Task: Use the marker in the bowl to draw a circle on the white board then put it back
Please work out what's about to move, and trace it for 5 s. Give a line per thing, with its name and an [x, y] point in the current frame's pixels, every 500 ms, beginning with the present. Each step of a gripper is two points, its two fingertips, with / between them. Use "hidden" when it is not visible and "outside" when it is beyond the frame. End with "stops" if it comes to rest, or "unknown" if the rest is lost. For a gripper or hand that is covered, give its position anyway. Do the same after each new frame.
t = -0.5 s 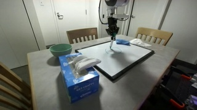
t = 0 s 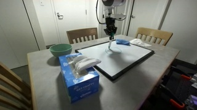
white marker with green cap: [111, 40] [109, 40] [108, 41] [107, 41] [106, 37] [103, 29] [92, 22] [82, 28] [74, 34] [68, 39] [67, 42]
gripper: [112, 39]/[111, 40] [110, 39]/[109, 40] [110, 40]/[108, 40] [109, 40]/[107, 40] [108, 36]/[107, 37] [105, 27]/[104, 28] [94, 20]/[93, 21] [84, 25]/[82, 26] [77, 32]/[76, 32] [70, 38]/[69, 38] [70, 43]/[69, 44]

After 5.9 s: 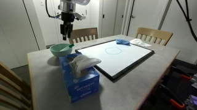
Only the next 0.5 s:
gripper: [69, 38]/[65, 40] [78, 24]/[72, 27]

